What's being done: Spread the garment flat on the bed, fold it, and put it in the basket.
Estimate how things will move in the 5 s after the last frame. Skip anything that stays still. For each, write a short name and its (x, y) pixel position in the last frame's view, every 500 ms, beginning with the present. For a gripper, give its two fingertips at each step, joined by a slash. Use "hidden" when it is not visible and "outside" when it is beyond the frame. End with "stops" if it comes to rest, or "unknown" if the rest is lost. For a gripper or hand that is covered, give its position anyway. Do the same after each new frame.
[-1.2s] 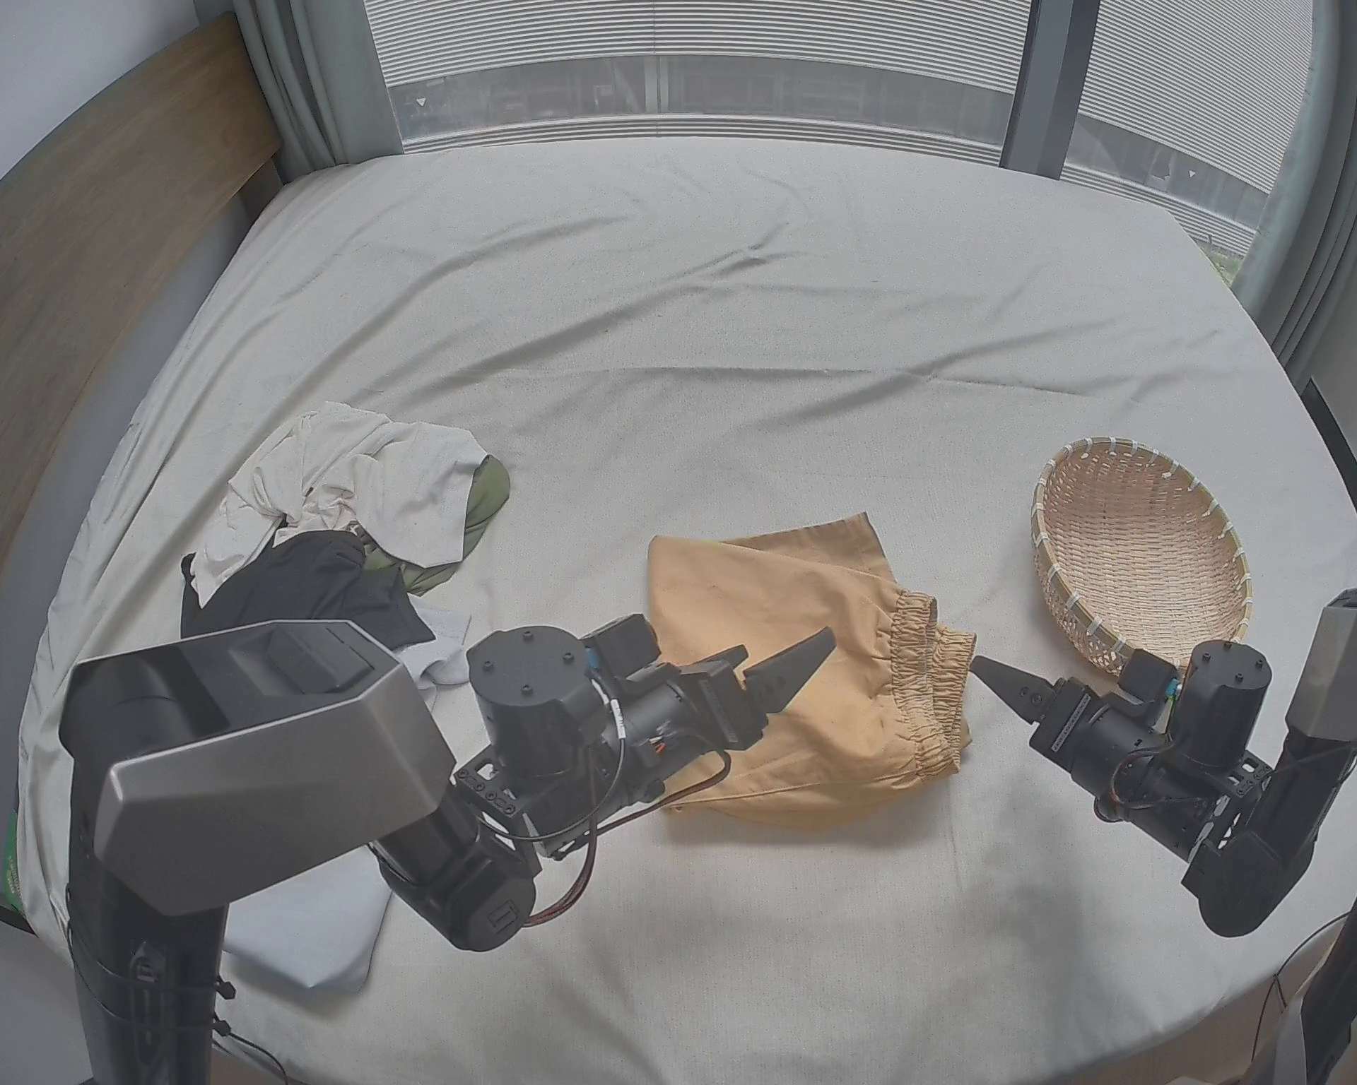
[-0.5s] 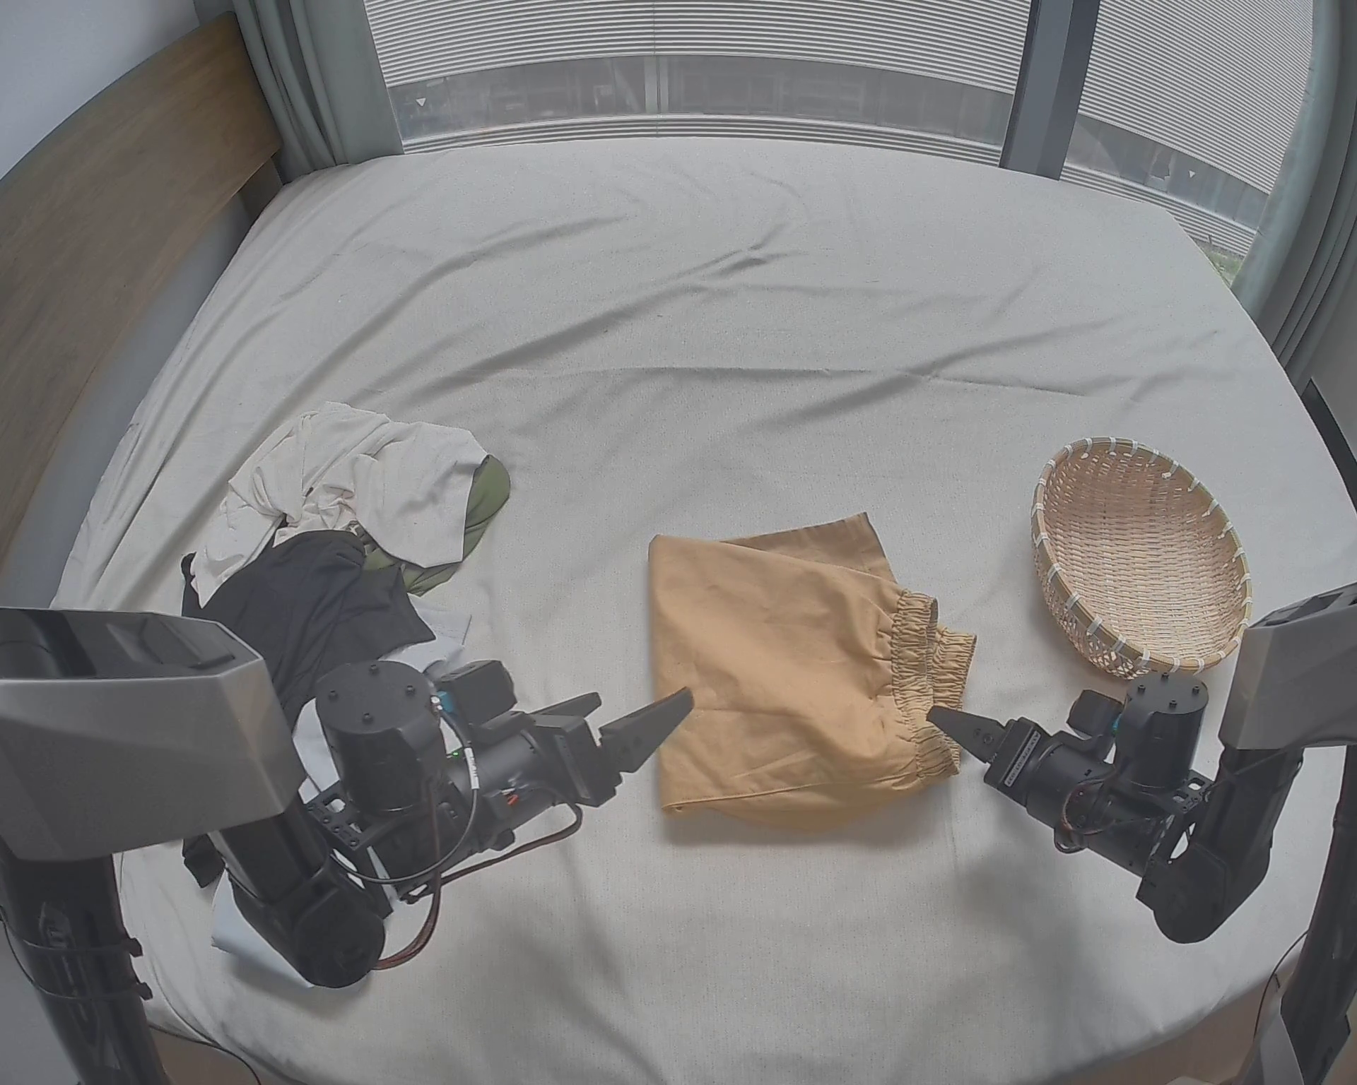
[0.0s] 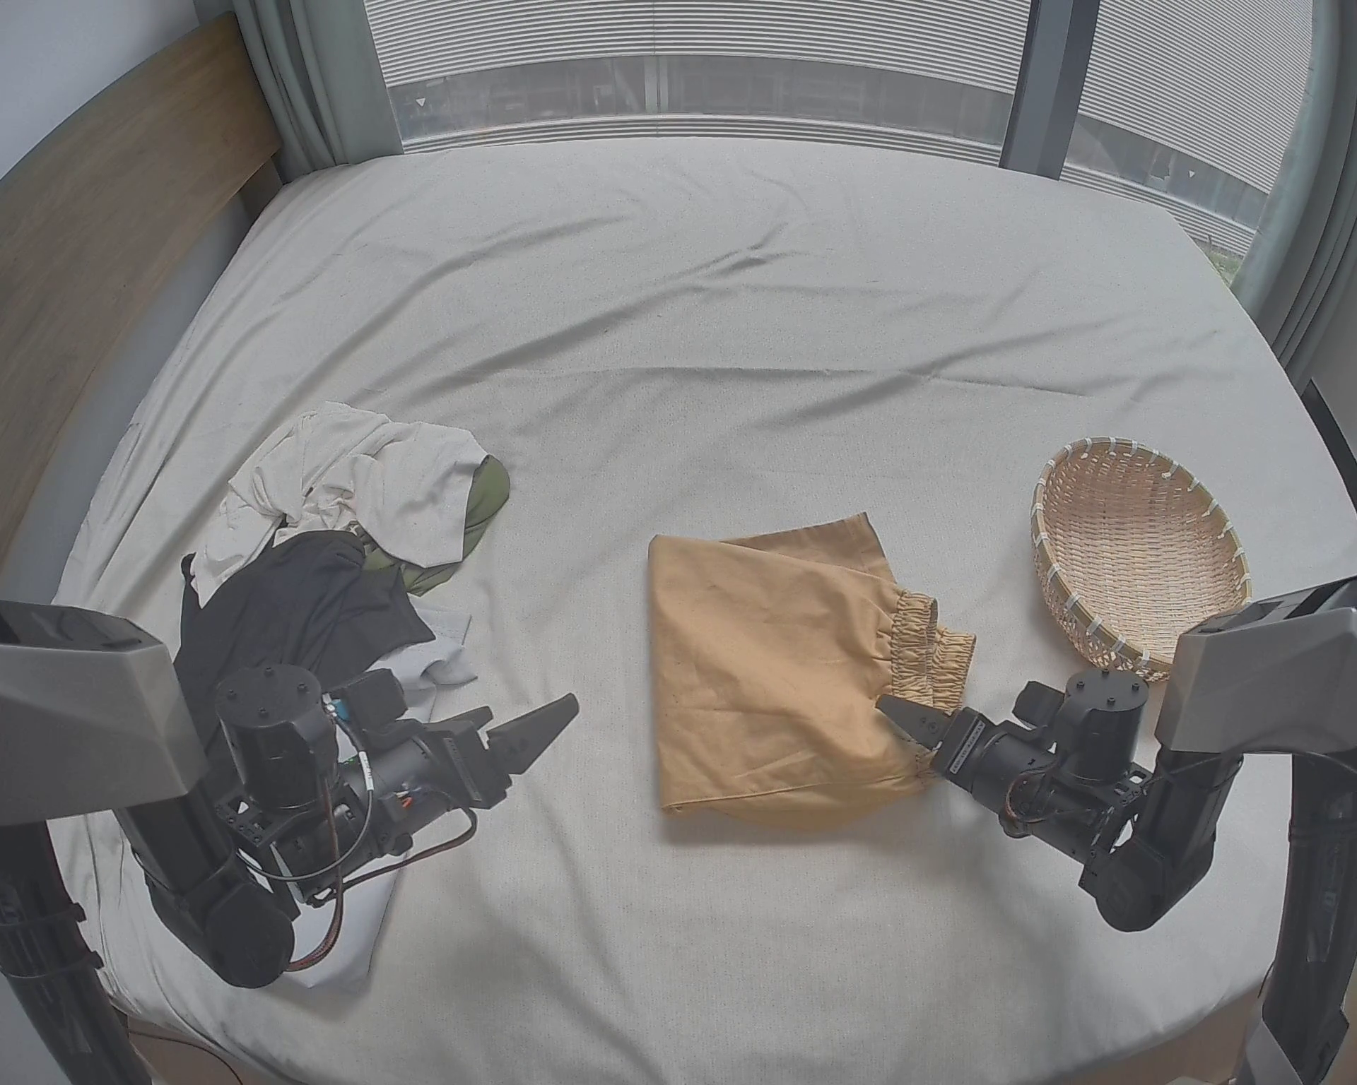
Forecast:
tan shorts: (797, 674) (797, 672) (806, 637) (815, 602) (844, 530) (948, 431) (1072, 417) (1128, 469) (1138, 541) stops
robot's left gripper: (482, 710)/(564, 703) (433, 708)/(517, 707) (401, 692)/(489, 702) (409, 673)/(500, 687) (408, 674)/(499, 689) (409, 677)/(500, 691) (409, 680)/(500, 694) (410, 686)/(500, 700) (420, 682)/(513, 700) (415, 650)/(510, 674) (278, 638)/(362, 679)
robot's right gripper: (880, 695)/(935, 732) (876, 695)/(909, 717) (871, 643)/(879, 648) (864, 547)/(871, 552) (879, 437)/(887, 441) (996, 364)/(1008, 366) (1146, 363)/(1157, 367) (1196, 428)/(1229, 442) (1208, 464)/(1268, 489) (1076, 507)/(1140, 502) (1115, 683)/(1169, 630)

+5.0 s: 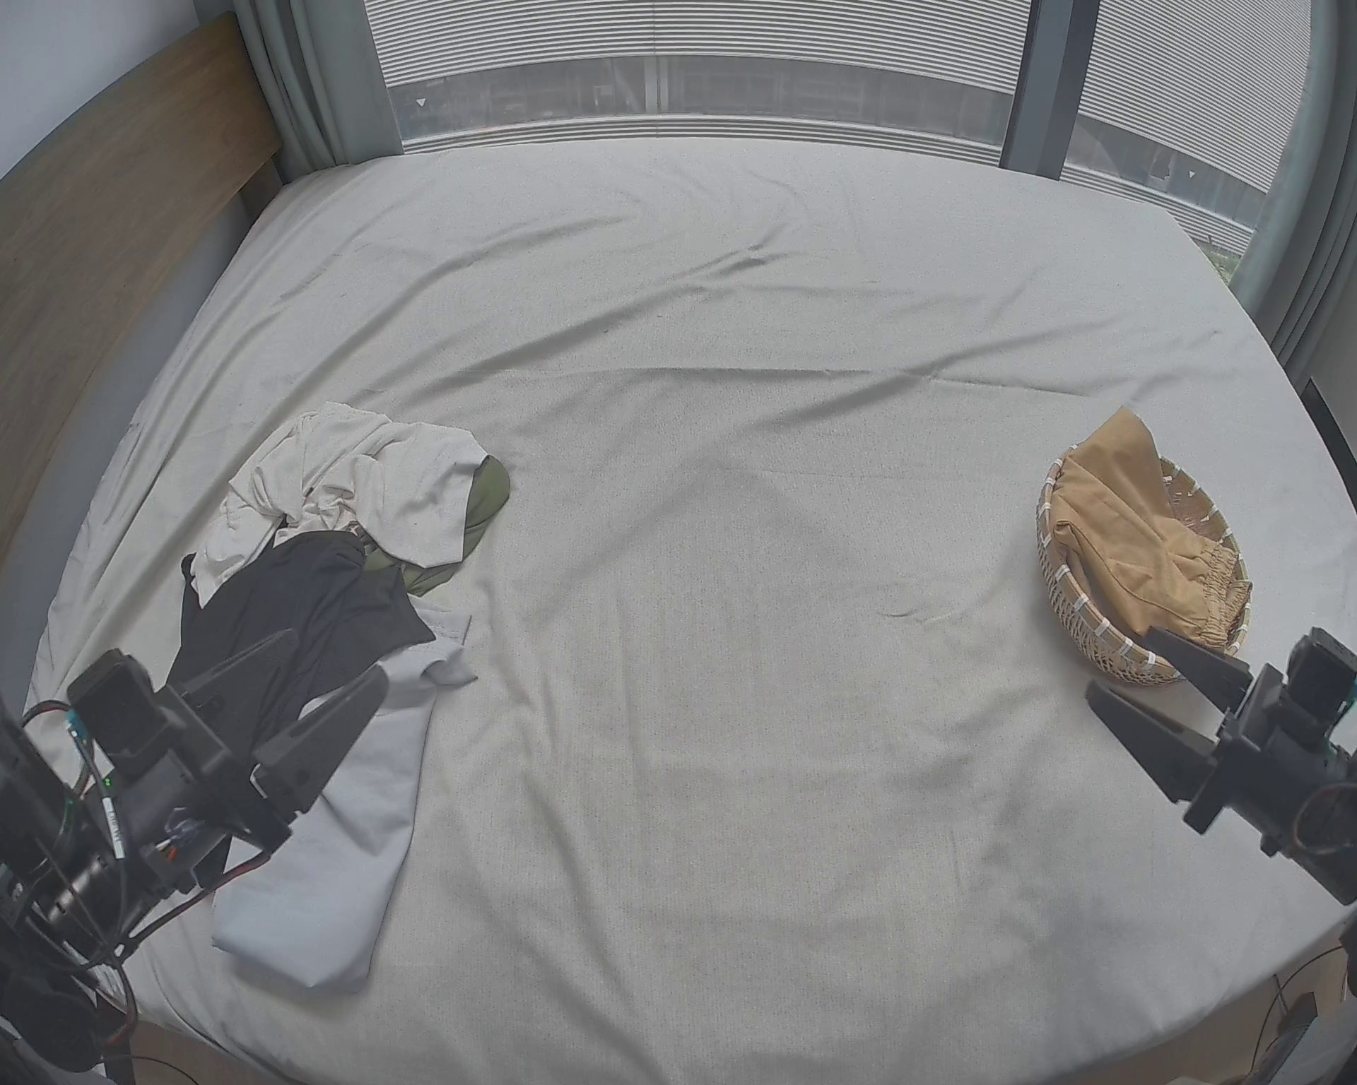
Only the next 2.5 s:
robot's left gripper: (278, 638)/(362, 679) (208, 785)/(287, 861) (167, 927)/(247, 1034) (108, 915)/(192, 995) (62, 906)/(160, 965) (64, 909)/(161, 967)
robot's right gripper: (1115, 683)/(1169, 630) (1251, 765)/(1286, 700) (1287, 884)/(1333, 823) (1284, 889)/(1348, 850) (1284, 900)/(1352, 854) (1279, 906)/(1350, 855)

